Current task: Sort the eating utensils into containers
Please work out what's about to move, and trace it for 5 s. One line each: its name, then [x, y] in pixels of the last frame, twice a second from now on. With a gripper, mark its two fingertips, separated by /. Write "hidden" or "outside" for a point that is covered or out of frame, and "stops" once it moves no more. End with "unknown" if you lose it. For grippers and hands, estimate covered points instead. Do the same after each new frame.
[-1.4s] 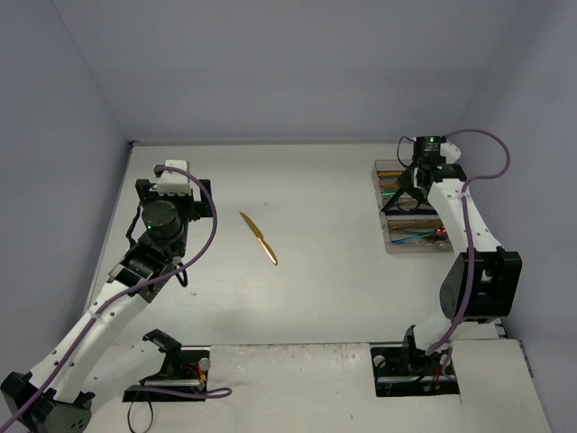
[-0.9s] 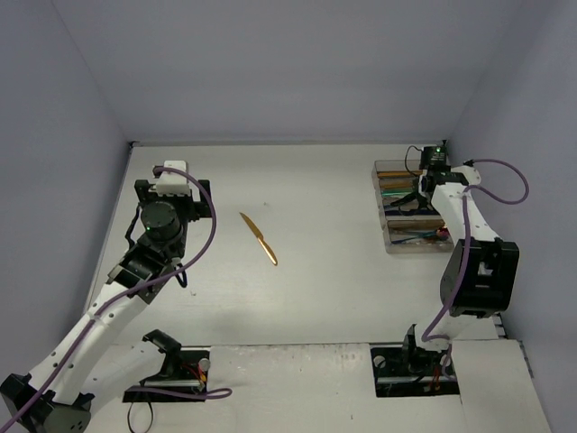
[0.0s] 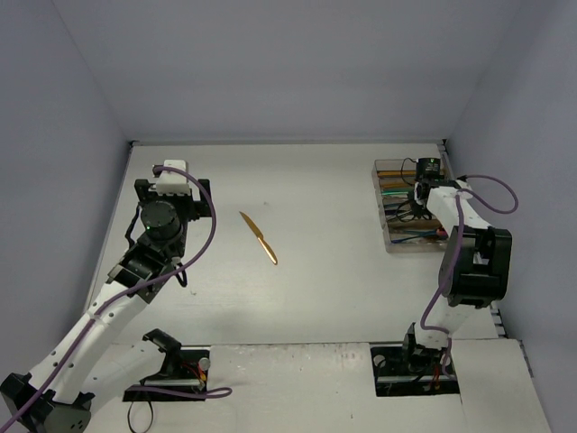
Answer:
gold knife: [259, 238] [259, 238] [259, 238] [259, 238] [259, 238] [271, 246] [289, 262] [291, 264] [289, 264] [288, 261] [330, 222]
robot's right gripper: [415, 205]/[417, 211] [400, 193]/[411, 209] [304, 195]/[325, 192] [260, 239]/[274, 229] [261, 245]/[270, 238] [273, 251]/[276, 248] [296, 273]/[302, 269] [292, 274]/[298, 269] [289, 270]/[295, 265] [289, 267]/[292, 265] [311, 226]/[315, 225]

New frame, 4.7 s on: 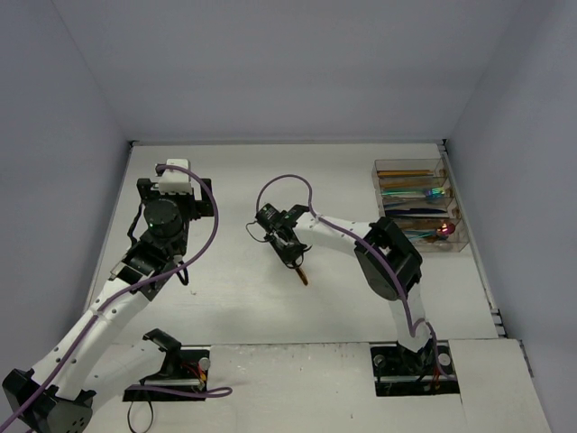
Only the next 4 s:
gold knife: [288, 257] [368, 190] [397, 192] [414, 212] [417, 216] stops
robot's left gripper: [164, 185]/[203, 186] [163, 185]/[202, 185] [161, 185]/[201, 185] [161, 185]/[201, 185] [161, 185]/[201, 185] [162, 185]/[202, 185] [163, 185]/[202, 185] [160, 186]/[200, 186] [150, 194]/[190, 195]
robot's right gripper: [291, 261]/[294, 259] [359, 181]/[362, 182] [408, 198]/[410, 202] [408, 208]/[410, 212] [413, 212]/[415, 217] [416, 191]/[424, 208] [446, 177]/[476, 201] [469, 215]/[508, 241] [473, 219]/[514, 245]

